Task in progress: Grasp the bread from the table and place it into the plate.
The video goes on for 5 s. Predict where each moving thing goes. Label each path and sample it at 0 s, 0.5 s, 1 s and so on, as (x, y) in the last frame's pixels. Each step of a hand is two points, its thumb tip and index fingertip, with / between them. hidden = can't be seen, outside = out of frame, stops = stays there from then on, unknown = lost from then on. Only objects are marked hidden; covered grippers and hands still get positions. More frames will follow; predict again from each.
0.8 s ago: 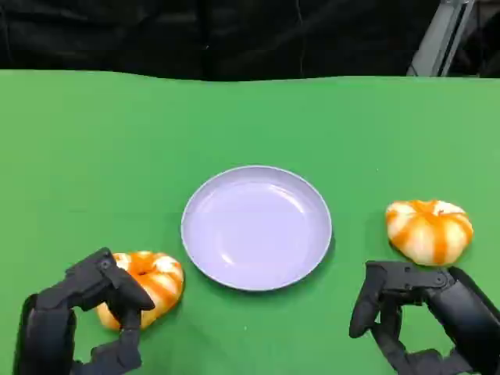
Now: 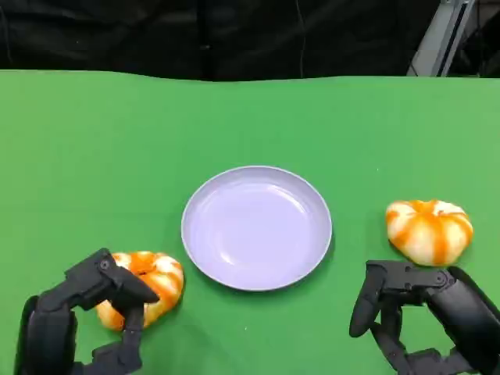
orange-striped bread roll: (141, 290) (141, 290) (140, 290) (138, 288) (140, 271) (158, 235) (213, 208) (240, 226) (248, 250) stops
left robot hand: (135, 304)/(156, 298) (150, 324)/(154, 262) (159, 338)/(152, 240) (148, 324)/(153, 263) (146, 292)/(152, 252) (162, 261)/(171, 225) (212, 239)/(229, 203) (232, 252)/(255, 188) (223, 274)/(242, 169) (192, 280)/(201, 194) (138, 290)/(167, 262)
right robot hand: (373, 324)/(355, 334) (370, 324)/(352, 333) (368, 324)/(349, 333) (368, 324)/(349, 333) (366, 324)/(347, 333) (363, 324)/(344, 333) (362, 325)/(344, 333) (362, 326)/(344, 335) (362, 327)/(344, 335) (364, 327)/(345, 336) (367, 327)/(348, 335)

